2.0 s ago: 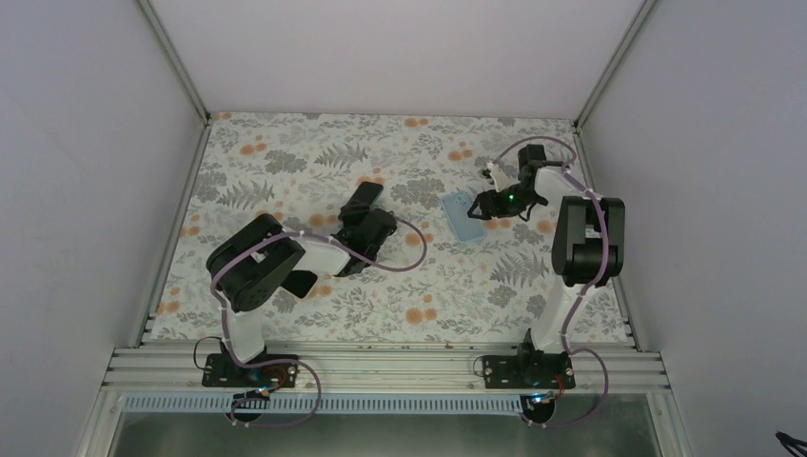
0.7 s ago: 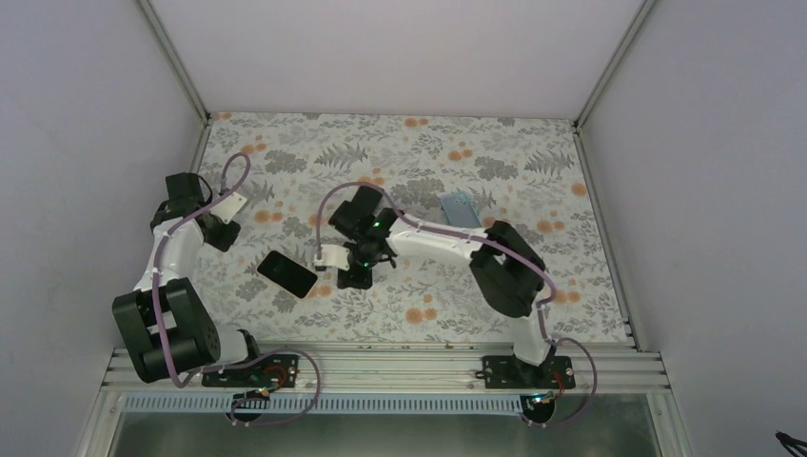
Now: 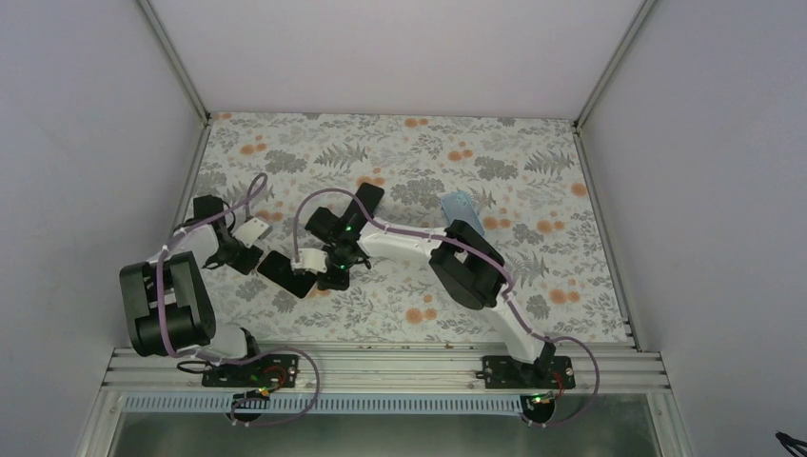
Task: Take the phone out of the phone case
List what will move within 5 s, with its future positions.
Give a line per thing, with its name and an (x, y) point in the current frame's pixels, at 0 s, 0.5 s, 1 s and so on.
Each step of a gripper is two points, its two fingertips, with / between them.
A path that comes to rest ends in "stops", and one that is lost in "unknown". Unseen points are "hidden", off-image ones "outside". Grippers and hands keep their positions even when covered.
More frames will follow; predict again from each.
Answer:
black phone with pink edge: (288, 274) (294, 275) (328, 271) (362, 269) (362, 269) (362, 269) (369, 262) (370, 246) (364, 229) (364, 222) (381, 215)
beige phone case: (288, 274) (294, 275) (328, 271) (362, 269) (362, 269) (362, 269) (369, 262) (370, 246) (364, 229) (364, 222) (381, 215)
robot's left gripper: (256, 260)/(256, 260) (267, 260)/(267, 260) (300, 263)/(300, 263) (311, 252)/(327, 274) (254, 216)/(285, 233) (251, 216)/(282, 230) (265, 217)/(293, 231) (323, 226)/(335, 236) (340, 219)/(348, 224) (347, 221)/(348, 222) (347, 215)/(348, 217)
robot's right gripper: (321, 289)/(321, 288) (323, 292)/(323, 291) (361, 261)/(361, 260) (380, 271)/(386, 237) (374, 286)/(372, 251) (368, 285)/(367, 250) (367, 279)/(368, 253) (373, 255)/(377, 225) (366, 241)/(371, 211) (364, 235)/(369, 206) (396, 219)/(407, 182)

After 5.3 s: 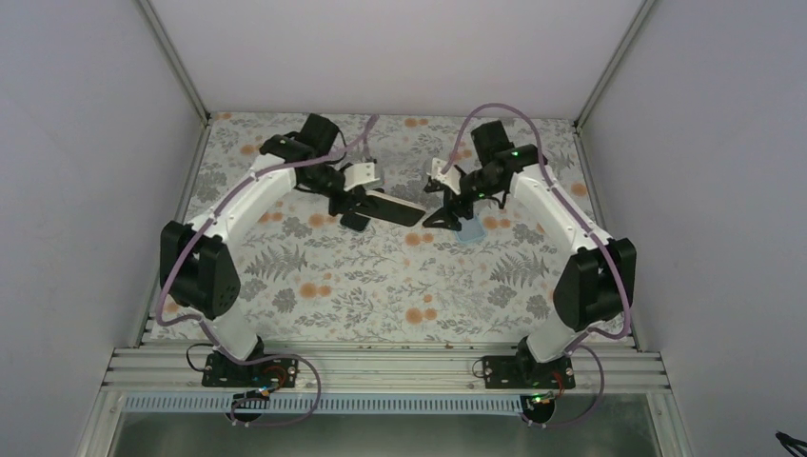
black phone with pink edge: (392, 210) (403, 218) (406, 218) (415, 217) (415, 259) (416, 257) (415, 243) stops
beige phone case: (392, 210) (403, 218) (406, 218) (415, 217) (415, 259) (416, 257) (415, 243) stops
robot's left gripper: (376, 206)/(376, 209) (388, 215)/(387, 219) (389, 216)/(388, 221) (397, 213)/(396, 218) (403, 244)/(401, 249) (394, 251)/(393, 255) (401, 235)/(400, 239) stops
robot's right gripper: (425, 224)/(427, 190) (428, 239)/(424, 208) (432, 237)/(429, 210) (443, 228)/(440, 203) (462, 212)/(462, 186) (471, 231)/(472, 205) (446, 260)/(447, 230) (444, 254)/(446, 223) (445, 253)/(448, 223) (446, 256)/(448, 227) (444, 248)/(449, 223)

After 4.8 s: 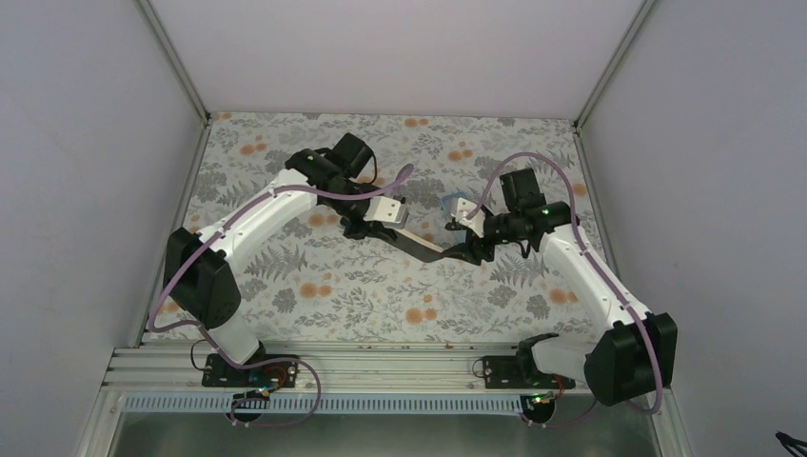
black phone with pink edge: (414, 244) (411, 237) (411, 238) (416, 228) (424, 185) (433, 141) (424, 122) (425, 121) stops
beige phone case: (414, 244) (411, 237) (411, 238) (416, 228) (425, 185) (434, 141) (425, 122) (426, 121) stops
robot's left gripper: (397, 236)/(395, 240) (397, 233)/(395, 237) (397, 233)/(395, 236) (399, 233)/(398, 237) (405, 184)/(403, 218) (414, 141)/(432, 181) (426, 130)/(452, 161) (419, 133)/(445, 163) (416, 130)/(441, 159) (415, 131)/(440, 159) (418, 131)/(438, 152)
robot's right gripper: (445, 253)/(449, 228) (441, 246)/(448, 221) (432, 242)/(439, 218) (416, 244)/(416, 234) (426, 213)/(426, 211) (447, 148)/(449, 147) (426, 140)/(428, 140) stops

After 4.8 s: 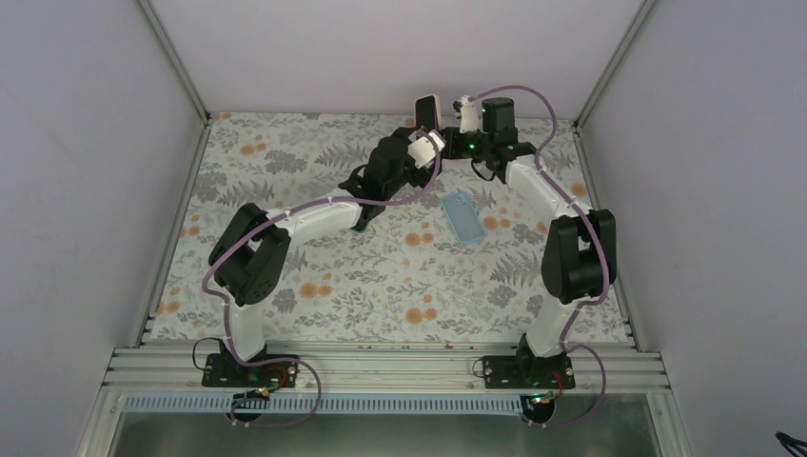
black phone with pink edge: (427, 119) (429, 111) (427, 104) (426, 100) (431, 98) (431, 99) (419, 104) (309, 93) (313, 216) (310, 224) (309, 230)
beige phone case: (429, 119) (430, 111) (430, 104) (430, 101) (435, 100) (437, 103) (436, 115) (456, 150) (431, 221) (419, 243) (411, 258)
robot's left gripper: (414, 129)/(439, 156) (423, 132)/(436, 146) (418, 124)/(424, 130) (412, 118)/(419, 127) (415, 115)/(420, 121) (413, 117)/(418, 123) (389, 110)/(392, 114) (309, 99)/(311, 100) (311, 207)/(313, 209) (314, 226)/(317, 239) (348, 228)/(352, 269)
robot's right gripper: (430, 139)/(432, 139) (429, 130)/(431, 130) (427, 122)/(429, 122) (421, 121)/(423, 121) (425, 118)/(427, 118) (426, 122)/(428, 122) (435, 130)/(437, 130) (461, 165)/(463, 164) (438, 233)/(439, 233) (418, 249)/(422, 248) (418, 231)/(434, 224)

